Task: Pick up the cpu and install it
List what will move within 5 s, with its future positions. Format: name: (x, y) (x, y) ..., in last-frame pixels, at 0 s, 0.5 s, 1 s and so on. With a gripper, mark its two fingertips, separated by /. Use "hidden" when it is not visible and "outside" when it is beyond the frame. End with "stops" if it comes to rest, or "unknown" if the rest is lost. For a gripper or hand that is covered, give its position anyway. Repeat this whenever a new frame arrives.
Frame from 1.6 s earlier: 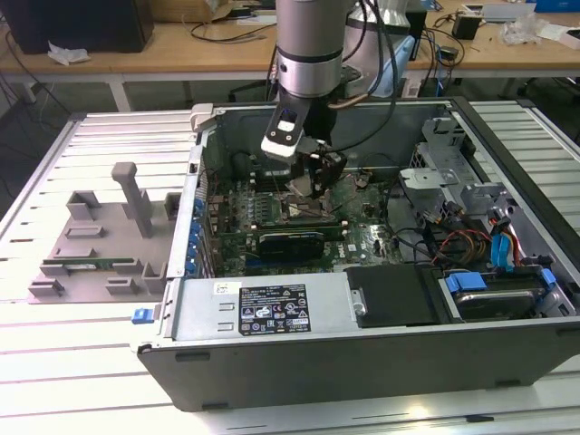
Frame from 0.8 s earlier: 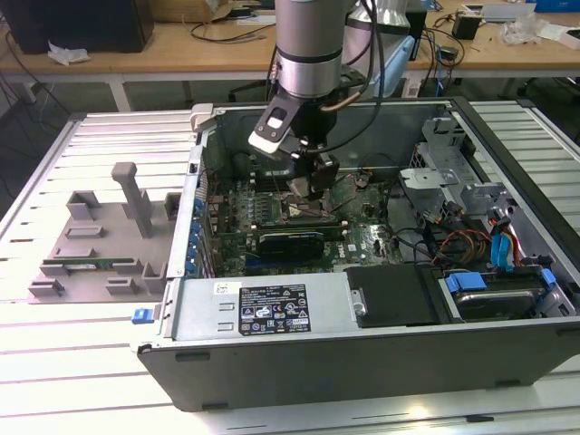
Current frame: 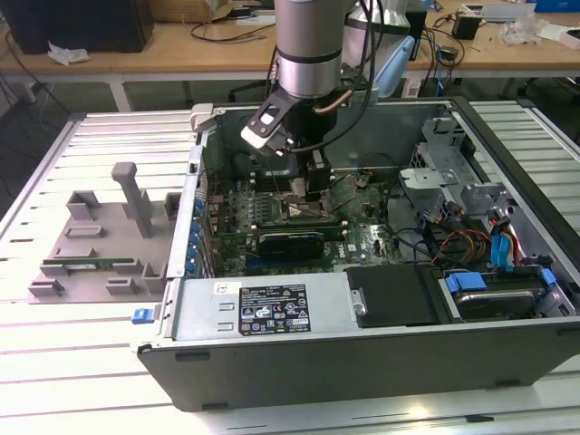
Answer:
square silver CPU: (304, 187) (304, 188) (305, 191) (306, 196) (306, 197) (304, 196) (303, 199) stops
gripper: (312, 200)/(306, 181) (311, 201)/(307, 181) (311, 204)/(307, 185) (311, 209)/(307, 190) (310, 209)/(306, 190) (309, 209)/(305, 190) (306, 211)/(303, 192) (304, 213)/(301, 195) stops

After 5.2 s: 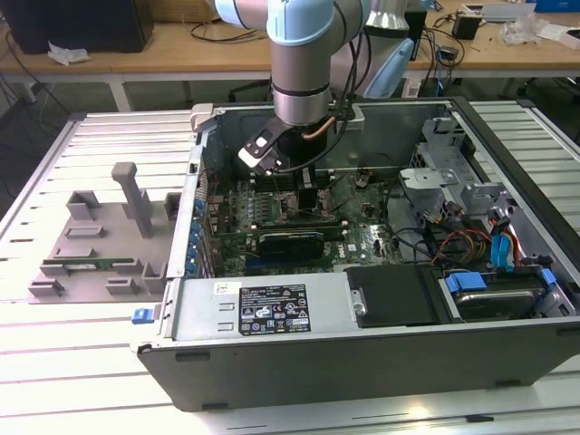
gripper: (305, 216)/(302, 198) (306, 216)/(303, 198) (306, 216)/(303, 199) (306, 216)/(303, 199) (306, 217)/(303, 197) (308, 203)/(304, 183) (307, 202)/(304, 185) (306, 195)/(306, 194) stops

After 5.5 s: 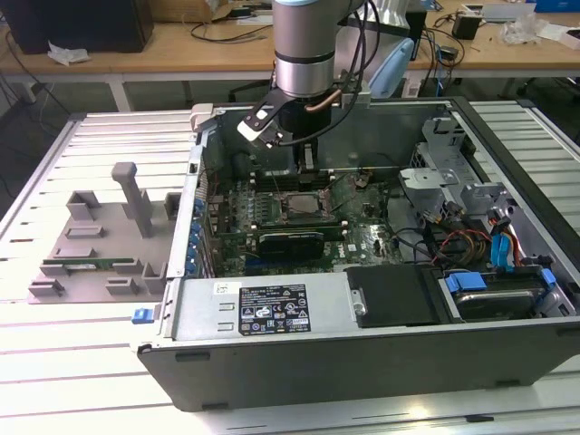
metal CPU socket cover frame: (341, 193) (341, 193) (341, 193) (341, 193) (341, 193) (341, 193) (341, 193) (340, 193) (338, 192) (332, 191) (324, 189)
gripper: (305, 191)/(305, 190) (306, 176)/(306, 176) (320, 175)/(320, 175) (343, 175)/(343, 175) (368, 175)/(368, 175) (369, 183)/(369, 183) (364, 188)/(364, 188) (362, 189)/(362, 188) (357, 189)/(357, 188) (348, 189)/(348, 189) (332, 189)/(332, 189)

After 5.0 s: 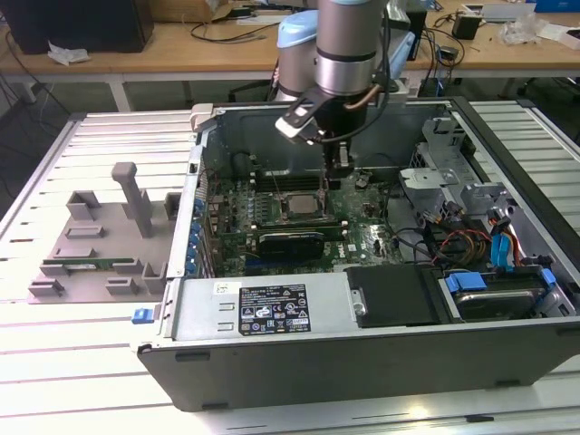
metal CPU socket cover frame: (324, 189) (312, 199) (304, 205) stops
gripper: (332, 189)/(332, 189) (326, 189)/(326, 189) (312, 194)/(312, 193) stops

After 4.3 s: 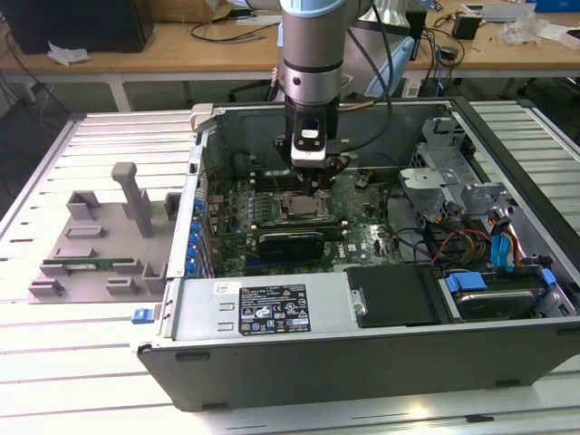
gripper: (310, 194)/(310, 194) (310, 194)/(310, 194) (310, 194)/(310, 194) (310, 194)/(310, 194) (310, 194)/(310, 194) (310, 194)/(310, 194) (310, 195)/(309, 195) (309, 196)/(309, 196) (304, 198)/(304, 198) (299, 199)/(299, 199) (289, 201)/(288, 201)

